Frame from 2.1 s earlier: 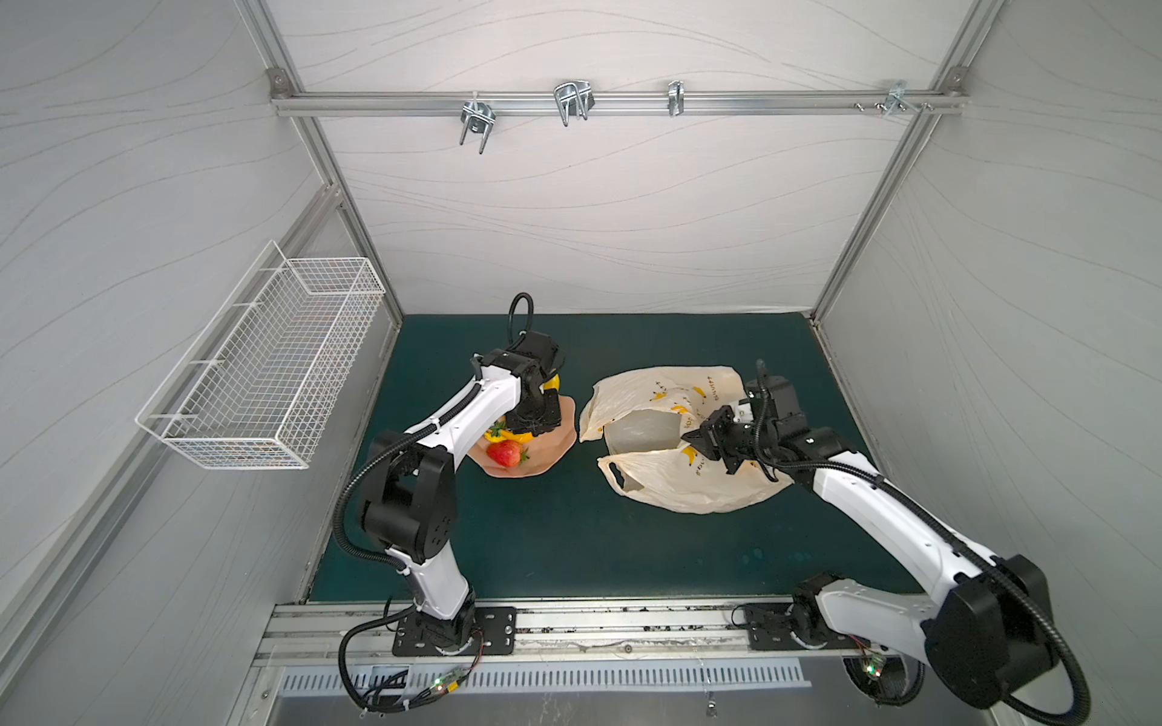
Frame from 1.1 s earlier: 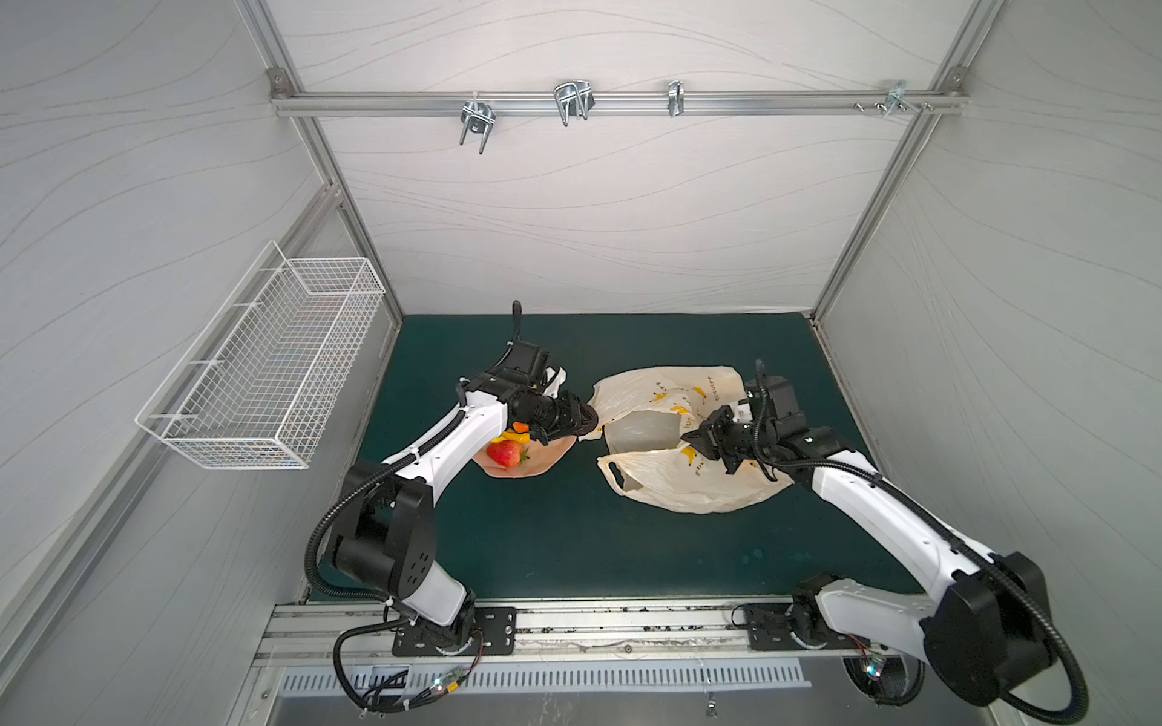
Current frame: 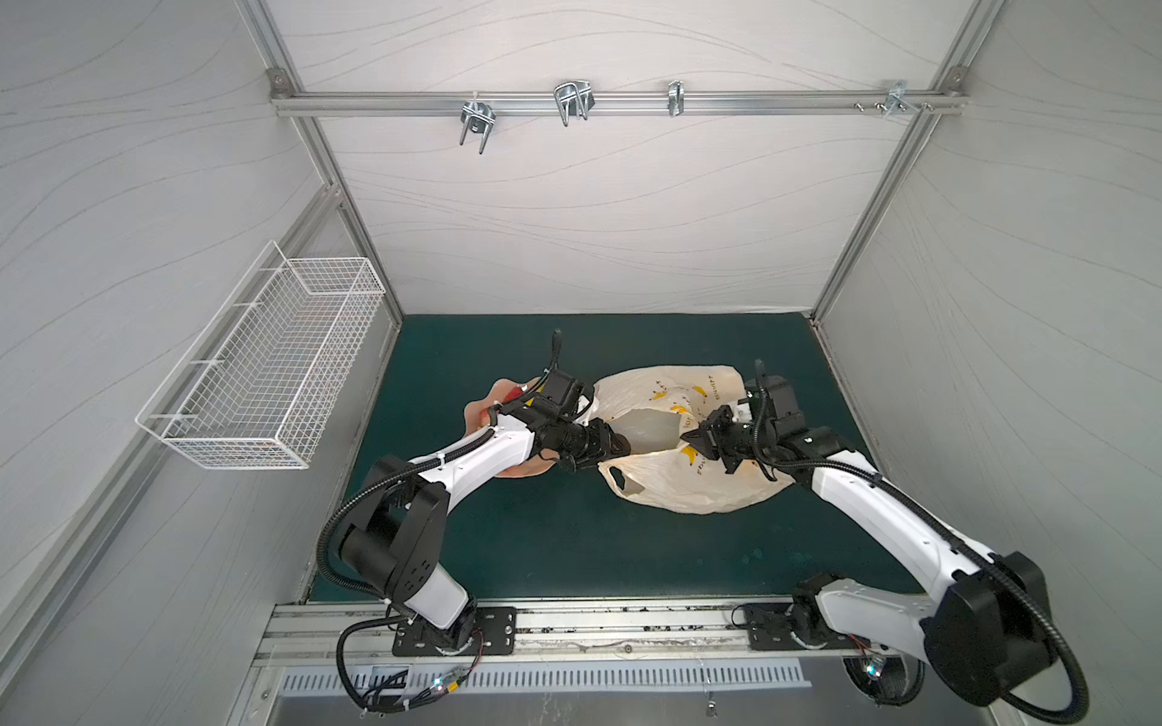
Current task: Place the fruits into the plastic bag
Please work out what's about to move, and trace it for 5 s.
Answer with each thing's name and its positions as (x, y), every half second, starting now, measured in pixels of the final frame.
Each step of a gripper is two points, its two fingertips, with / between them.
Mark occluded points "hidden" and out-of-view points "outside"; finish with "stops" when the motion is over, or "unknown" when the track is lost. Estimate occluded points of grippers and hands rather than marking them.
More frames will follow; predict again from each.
dark brown fruit: (619, 445) (632, 438) (654, 441) (663, 439) hidden hidden hidden hidden hidden hidden hidden
robot's left gripper: (609, 459)/(625, 453) (623, 449)/(639, 442) (647, 452)/(663, 445) (664, 455)/(681, 449) (657, 457)/(688, 448) (646, 443)/(680, 441) (611, 441)/(647, 443) (540, 419)/(581, 421) (505, 418)/(550, 418) stops

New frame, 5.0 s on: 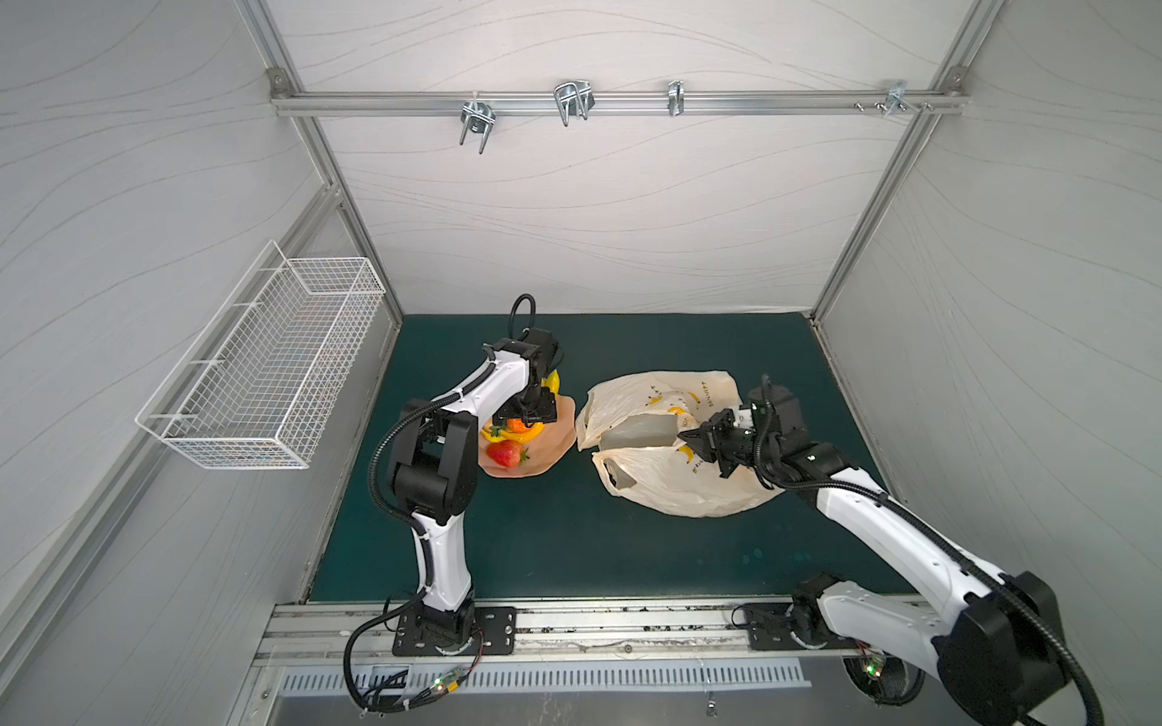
orange: (519, 419) (521, 417) hidden hidden hidden (588, 434) (598, 435) (619, 440) (634, 445) hidden hidden
robot's left gripper: (506, 421)/(542, 419) (511, 419)/(539, 418) (516, 418)/(537, 417) (522, 400)/(544, 397) (540, 405)/(560, 402) (566, 432)/(585, 432) (583, 438)/(601, 440) (616, 451)/(634, 455) (633, 451)/(650, 452) (658, 454)/(676, 454) (667, 456)/(685, 452)

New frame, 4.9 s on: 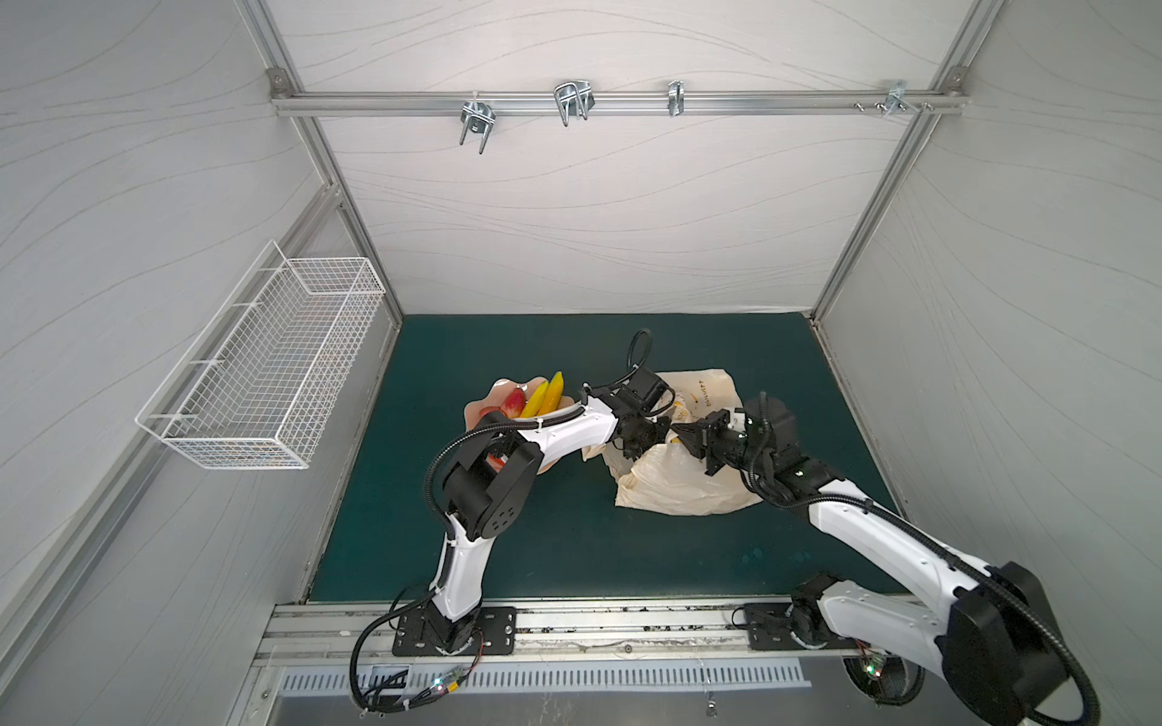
robot's left gripper: (665, 456)/(683, 452) (660, 457)/(692, 451) (639, 451)/(677, 450) (614, 434)/(653, 440) (592, 430)/(632, 439) (571, 427)/(611, 433) (540, 429)/(582, 430) (511, 443)/(552, 440) (493, 466)/(531, 451) stops

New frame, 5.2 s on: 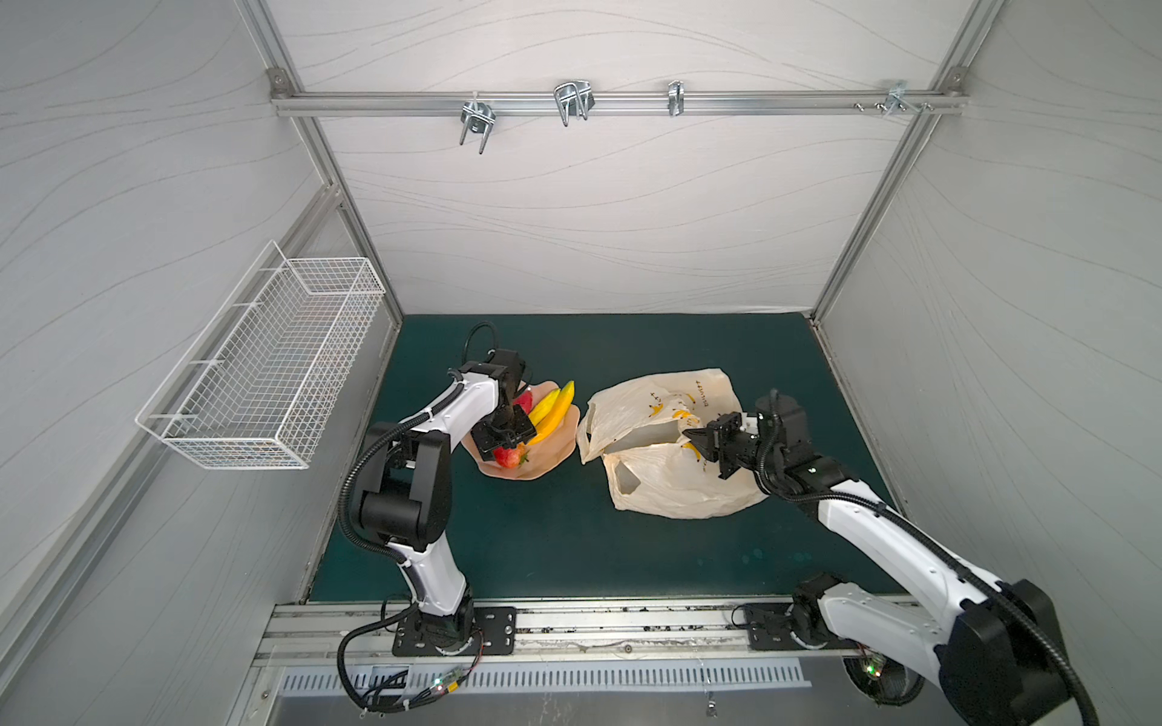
bright red strawberry: (508, 456) (509, 455) (510, 454) (514, 455) (521, 457) (523, 457) (525, 457) (523, 448) (522, 431) (570, 419) (610, 419)
robot's left gripper: (495, 456)/(523, 441) (496, 457)/(521, 446) (501, 455)/(519, 448) (507, 454)/(524, 449) (511, 456)/(541, 452) (507, 452)/(540, 448) (513, 453)/(536, 450) (514, 444)/(532, 442) (517, 424)/(535, 421) (564, 406)/(582, 404) (603, 409)/(621, 409)

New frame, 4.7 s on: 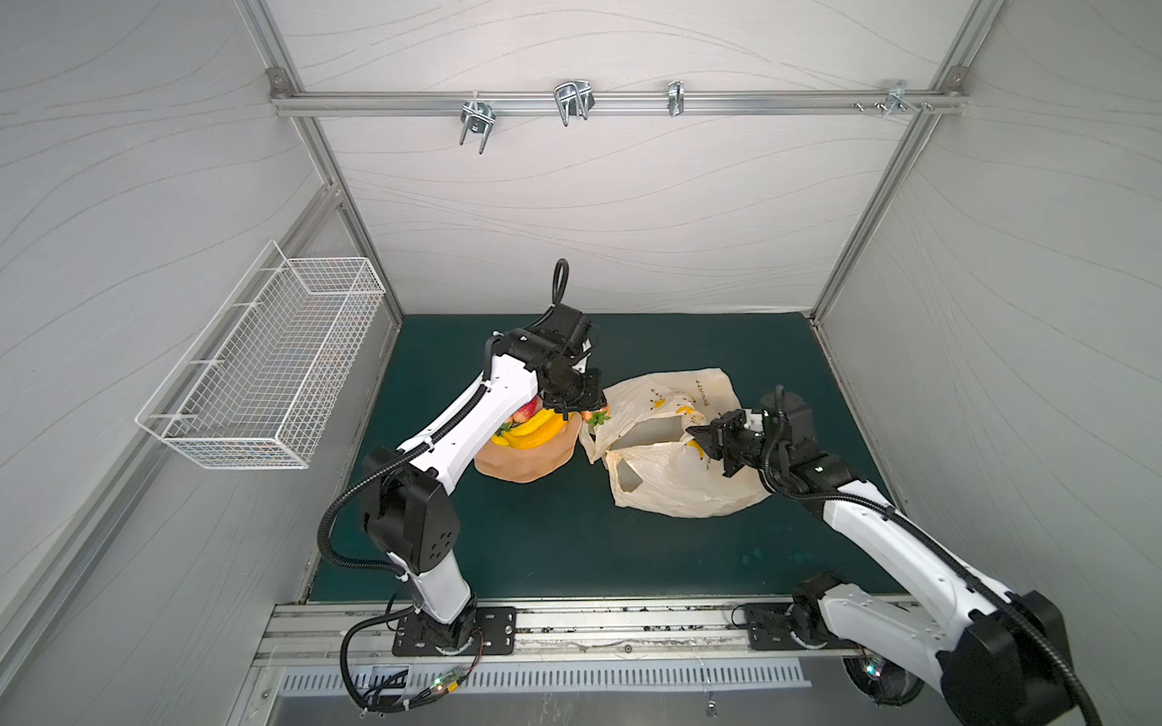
bright red strawberry: (594, 414) (621, 423) hidden hidden hidden hidden hidden (657, 483) (656, 494) (653, 476) hidden
robot's left gripper: (586, 404)/(604, 403) (615, 414)/(633, 415) (629, 438)/(647, 441) (640, 443)/(657, 444) (644, 469)/(661, 469) (657, 470)/(675, 471) (658, 470)/(676, 472) (659, 469)/(676, 475) (658, 486)/(674, 493) (661, 466)/(678, 472) (660, 444)/(676, 450)

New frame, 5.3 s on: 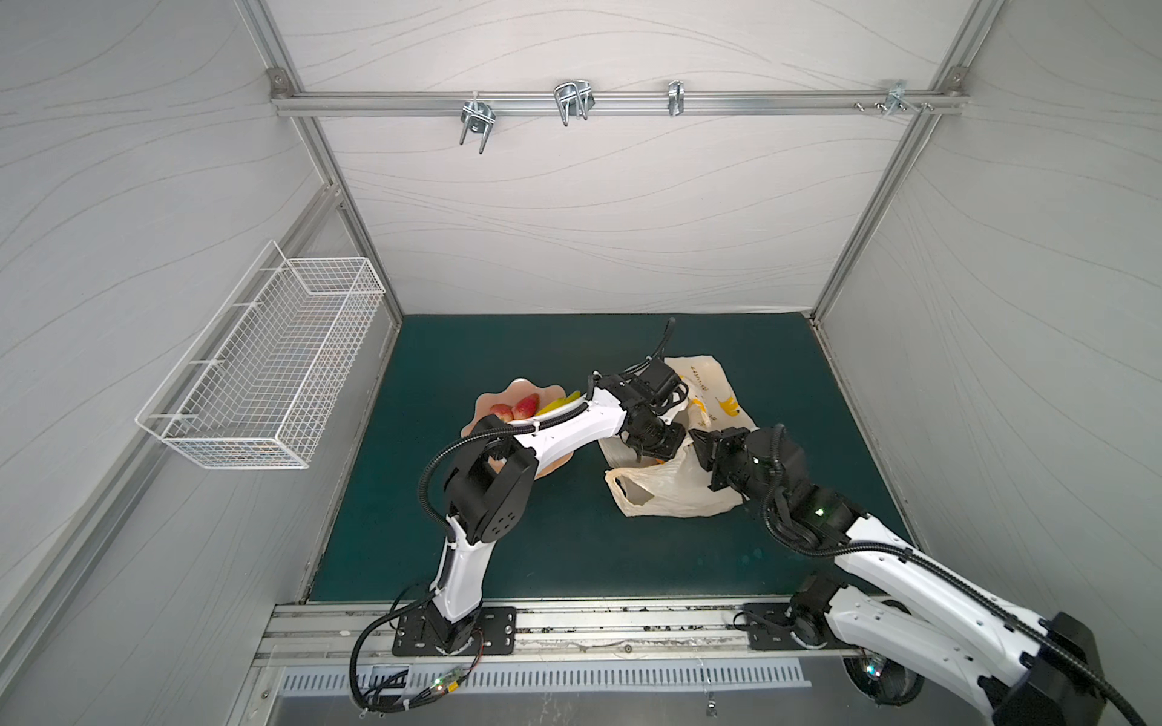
robot's left gripper: (672, 453)/(687, 458) (681, 454)/(697, 457) (672, 451)/(703, 452) (650, 439)/(685, 442) (618, 433)/(654, 438) (603, 438)/(639, 445) (577, 465)/(613, 475) (523, 440)/(561, 443) (528, 431)/(556, 437) stops

